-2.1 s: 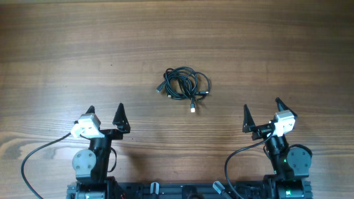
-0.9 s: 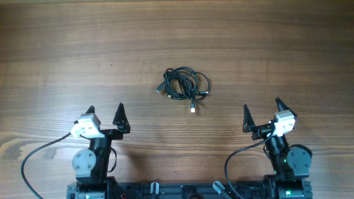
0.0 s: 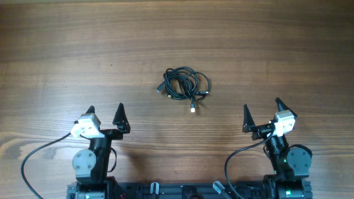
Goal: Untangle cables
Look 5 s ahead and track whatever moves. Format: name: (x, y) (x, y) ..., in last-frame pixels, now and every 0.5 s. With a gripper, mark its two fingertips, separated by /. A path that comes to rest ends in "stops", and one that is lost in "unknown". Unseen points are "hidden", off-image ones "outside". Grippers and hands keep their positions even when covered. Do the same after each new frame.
robot's left gripper: (93, 107)/(120, 104) (93, 107)/(120, 104) (93, 107)/(120, 104) (93, 107)/(120, 104) (93, 107)/(120, 104) (94, 107)/(120, 104) (94, 107)/(120, 103) (95, 75)/(122, 74) (123, 51)/(149, 48) (157, 68)/(172, 63) (162, 71)/(171, 68)
robot's right gripper: (246, 105)/(276, 99) (246, 105)/(275, 99) (246, 105)/(276, 99) (246, 105)/(276, 99) (246, 105)/(276, 99) (246, 105)/(275, 99) (245, 106)/(274, 99) (248, 91)/(279, 83) (237, 65)/(263, 56) (225, 66)/(245, 64) (225, 66)/(245, 65)

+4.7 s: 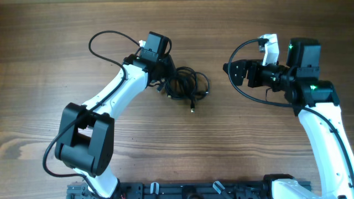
tangled black cable bundle: (184, 85) (184, 85) (185, 84) (190, 76) (200, 62) (204, 62) (202, 62) (201, 62) (206, 56) (211, 56) (203, 64)
robot's left gripper: (161, 71)/(172, 67) (164, 75)/(172, 72) (165, 79)/(169, 77) (171, 72)/(171, 72) (187, 51)/(187, 51) (190, 51)/(190, 51) (192, 53)/(192, 53) (195, 52)/(195, 52) (192, 57)/(192, 57) (189, 61)/(190, 61) (189, 63)/(189, 63)
robot's right gripper: (225, 66)/(245, 65) (225, 67)/(245, 65) (225, 68)/(244, 67) (225, 64)/(244, 64) (218, 48)/(225, 52) (200, 49)/(203, 54) (195, 52)/(198, 57) (194, 53)/(195, 54) (208, 45)/(209, 45) (240, 39)/(240, 39) (265, 51)/(265, 52)

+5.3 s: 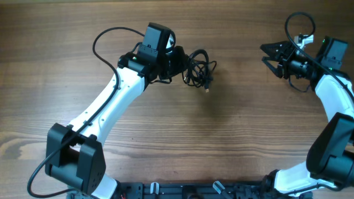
tangled black cable bundle: (198, 70) (198, 70) (198, 71) (196, 72) (209, 63) (221, 59) (219, 72) (217, 82) (220, 86) stops
robot's left gripper: (188, 63)/(188, 63) (188, 63)/(189, 63) (189, 64)/(189, 64) (189, 64)/(189, 64) (190, 63)/(190, 63) (189, 68)/(189, 68) (160, 79)/(161, 79) (150, 76)/(154, 75) (194, 52)/(203, 52) (209, 76)/(217, 76) (204, 80)/(211, 80)
robot's right gripper: (261, 47)/(263, 58) (218, 50)/(222, 55) (196, 54)/(201, 58) (188, 61)/(189, 63) (217, 47)/(218, 47) (261, 40)/(261, 41) (262, 64)/(262, 64) (266, 60)/(271, 68) (272, 50)/(286, 67) stops

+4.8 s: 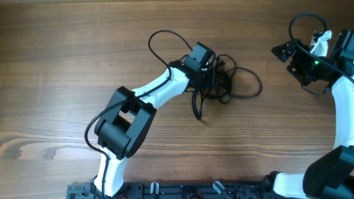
tangled black cable bundle: (219, 85) (218, 85) (218, 83) (218, 72) (217, 67) (214, 64) (217, 66) (253, 70) (209, 79) (177, 94) (182, 101)
robot's left gripper: (208, 80)/(213, 81) (200, 70)/(209, 71) (201, 78)/(203, 78) (208, 60)/(208, 60) (209, 49)/(209, 49) (209, 49)/(209, 49) (202, 51)/(202, 51) (182, 56)/(183, 56) (162, 44)/(165, 43) (150, 48)/(153, 46) (157, 64)/(163, 62)
robot's right gripper: (273, 50)/(287, 67) (274, 52)/(288, 69) (273, 54)/(288, 71) (248, 52)/(263, 62) (224, 48)/(233, 52) (214, 53)/(219, 55) (229, 47)/(230, 47) (295, 38)/(295, 38) (226, 22)/(226, 22) (218, 33)/(219, 34) (223, 40)/(241, 51)

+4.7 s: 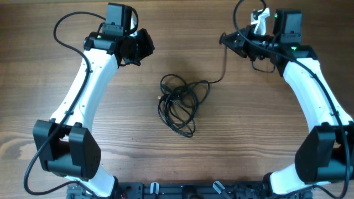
tangled black cable bundle: (182, 101) (183, 102) (183, 102) (183, 102) (181, 102) (181, 103) (182, 103) (194, 92) (206, 79) (199, 90) (204, 99)
robot's left gripper: (150, 49)/(153, 48) (169, 73)/(174, 72) (168, 88)/(182, 85) (175, 94)/(183, 88) (163, 92)/(169, 86) (162, 89)/(170, 82) (168, 91)/(173, 88) (180, 73)/(180, 73) (189, 70)/(190, 70) (188, 68)/(189, 68) (198, 69)/(198, 69)
robot's right gripper: (223, 39)/(225, 41) (224, 43)/(242, 54) (224, 49)/(243, 60) (224, 52)/(243, 62) (224, 52)/(243, 62) (224, 52)/(243, 62) (224, 52)/(243, 62) (224, 52)/(243, 61) (223, 51)/(242, 61) (200, 61)/(209, 54) (201, 53)/(204, 52)

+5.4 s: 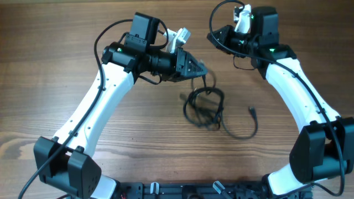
tangled black cable bundle: (208, 107) (203, 109) (204, 107) (212, 89) (217, 84) (216, 89) (215, 88) (216, 77) (223, 64) (223, 67) (210, 70)
robot's left gripper: (201, 73)/(206, 71) (172, 73)/(186, 69) (182, 95)/(192, 96) (195, 79)/(195, 79) (205, 68)/(205, 68) (209, 69)/(209, 69) (212, 67)/(212, 67) (210, 68)/(210, 68) (193, 66)/(194, 66) (192, 66)/(192, 66) (189, 65)/(189, 65)
robot's right gripper: (208, 36)/(209, 36) (205, 54)/(214, 58) (218, 51)/(231, 56) (218, 51)/(231, 56) (211, 48)/(221, 48) (211, 61)/(223, 55) (196, 61)/(201, 58) (239, 25)/(239, 26) (285, 12)/(285, 12) (304, 26)/(304, 27) (308, 29)/(315, 43)

